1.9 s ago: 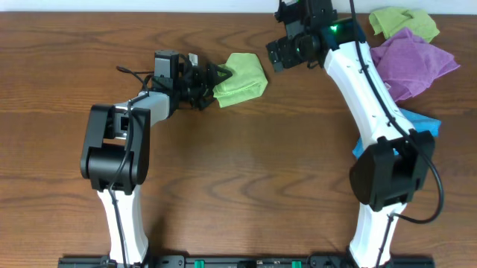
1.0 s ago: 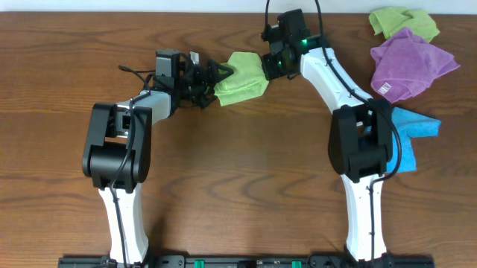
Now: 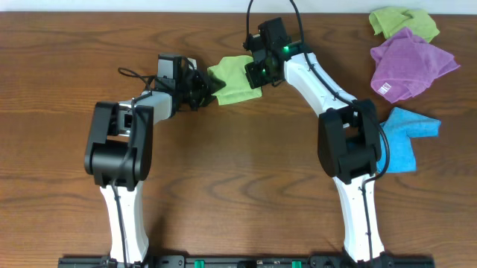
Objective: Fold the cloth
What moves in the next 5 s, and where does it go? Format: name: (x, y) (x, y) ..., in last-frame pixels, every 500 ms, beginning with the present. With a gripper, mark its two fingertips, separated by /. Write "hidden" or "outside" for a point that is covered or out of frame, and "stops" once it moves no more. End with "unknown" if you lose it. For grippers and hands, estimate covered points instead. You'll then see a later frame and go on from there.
folded green cloth: (236, 80) (186, 46) (137, 13) (114, 13) (106, 15) (118, 19) (122, 24) (122, 27) stops
left gripper: (220, 89)/(225, 84) (173, 54)/(174, 49) (126, 20)/(123, 14) (109, 17)/(105, 11) (105, 18)/(100, 14) (117, 25)/(112, 21) (125, 39)/(119, 15) (117, 34)/(110, 6) (97, 21)/(86, 2) (126, 15)/(85, 11) (143, 25)/(89, 26)
right gripper: (252, 86)/(247, 69) (267, 70)/(263, 52) (282, 55)/(279, 35) (284, 52)/(281, 31) (277, 54)/(274, 32) (275, 54)/(272, 33) (275, 54)/(272, 33) (275, 53)/(272, 31) (272, 51)/(270, 29) (285, 49)/(282, 21) (318, 40)/(316, 6)

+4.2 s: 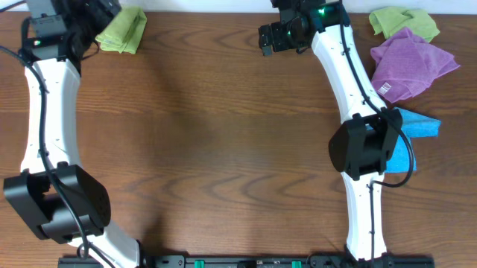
left gripper: (116, 9)/(82, 2) (133, 19)/(87, 17) (141, 45)/(88, 48) (137, 94)/(83, 101) (138, 113)/(85, 121) (139, 133)/(87, 141) (139, 158)/(87, 166) (141, 176)/(91, 184) (146, 171)/(98, 179) (150, 162)/(104, 171) (150, 162)/(104, 171)
right gripper: (265, 54)/(262, 30) (298, 46)/(296, 15) (323, 62)/(320, 28) (335, 117)/(331, 83) (335, 121)/(331, 89) (335, 126)/(331, 94) (335, 130)/(331, 98) stops

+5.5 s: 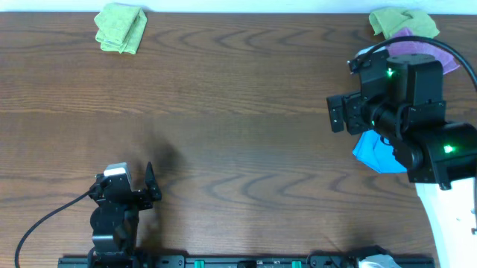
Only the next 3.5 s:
right gripper: (335, 131)/(331, 100) (334, 145)/(347, 125) (332, 159)/(363, 150) (330, 171)/(376, 171) stops

